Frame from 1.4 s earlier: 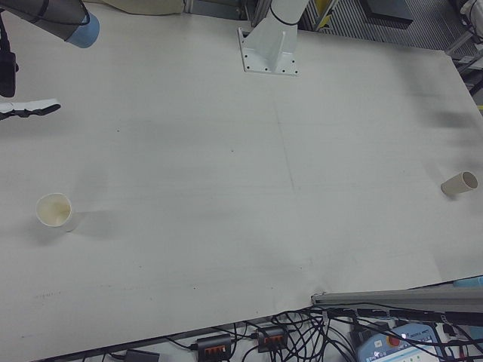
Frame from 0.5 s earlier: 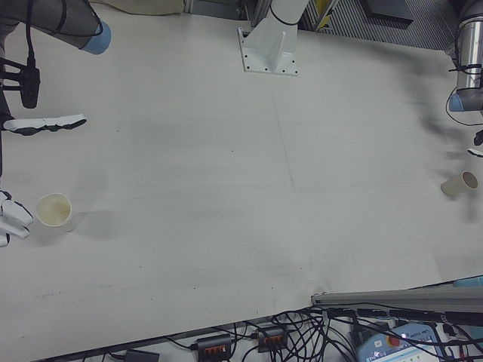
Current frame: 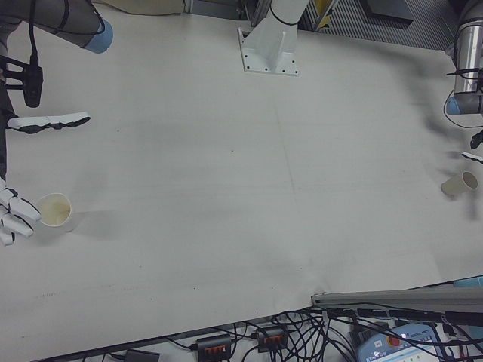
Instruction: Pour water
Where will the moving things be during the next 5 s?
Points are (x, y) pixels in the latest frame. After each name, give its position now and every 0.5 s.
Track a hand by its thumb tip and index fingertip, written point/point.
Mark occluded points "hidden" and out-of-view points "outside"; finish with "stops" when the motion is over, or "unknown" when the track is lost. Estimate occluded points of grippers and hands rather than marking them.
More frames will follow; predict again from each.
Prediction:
left robot hand: (90, 117)/(40, 219) (90, 116)/(39, 218) (90, 115)/(37, 217) (89, 114)/(35, 216) (87, 113)/(32, 216) (86, 111)/(31, 214) (85, 107)/(31, 210) (80, 102)/(23, 205) (75, 97)/(14, 199) (69, 103)/(8, 201) (62, 138)/(8, 227)
right robot hand: (462, 154)/(481, 193) (458, 156)/(481, 195) (454, 158)/(481, 197) (451, 160)/(481, 199) (449, 161)/(481, 202) (448, 161)/(473, 199) (449, 161)/(459, 190) (450, 167)/(461, 191) (451, 173)/(462, 192) (452, 177)/(464, 192) (453, 178)/(465, 192)

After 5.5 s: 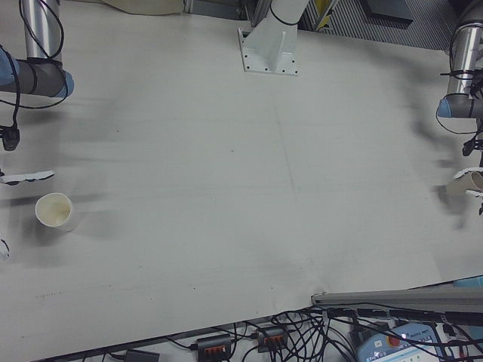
white paper cup: (57, 213) (59, 212) (60, 212) (70, 207) (72, 183) (71, 143) (69, 96) (93, 92) (136, 115) (168, 114) (200, 113)
beige paper cup: (465, 184) (465, 183) (465, 183) (465, 183) (459, 182) (415, 173) (349, 158) (295, 134) (257, 109) (245, 118) (234, 128)
left robot hand: (54, 173)/(8, 253) (70, 179)/(34, 249) (86, 185)/(60, 245) (93, 196)/(78, 224) (84, 167)/(74, 205) (68, 118)/(70, 170) (51, 65)/(69, 125) (77, 64)/(101, 121) (132, 95)/(153, 142) (164, 97)/(188, 139) (197, 99)/(223, 135)
right robot hand: (454, 178)/(466, 192) (454, 178)/(465, 191) (454, 177)/(465, 190) (454, 177)/(464, 190) (449, 175)/(458, 190) (404, 164)/(410, 179) (339, 148)/(340, 162) (286, 121)/(283, 136) (248, 95)/(243, 110) (239, 105)/(233, 122) (230, 114)/(223, 133)

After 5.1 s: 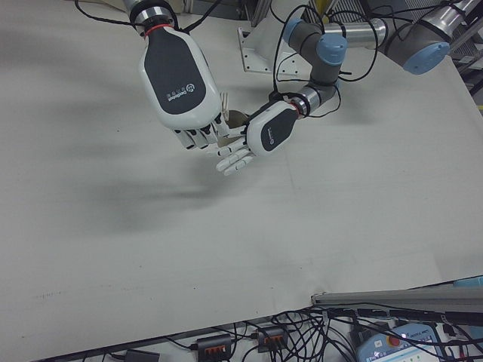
white paper cup: (203, 113) (198, 117) (196, 116) (168, 90) (108, 39) hidden hidden hidden hidden hidden hidden
beige paper cup: (232, 129) (236, 132) (238, 133) (254, 139) (286, 155) (331, 171) (377, 187) (407, 191) (435, 192) (441, 190) (444, 191)
left robot hand: (201, 100)/(226, 135) (195, 103)/(219, 140) (194, 102)/(217, 140) (160, 72)/(185, 114) (89, 10)/(116, 63) outside outside outside outside outside outside
right robot hand: (229, 115)/(222, 134) (232, 118)/(221, 134) (234, 118)/(221, 134) (248, 125)/(237, 141) (277, 142)/(272, 157) (319, 159)/(319, 175) (364, 175)/(368, 193) (396, 180)/(402, 197) (424, 183)/(432, 199) (430, 182)/(438, 199) (433, 183)/(442, 203)

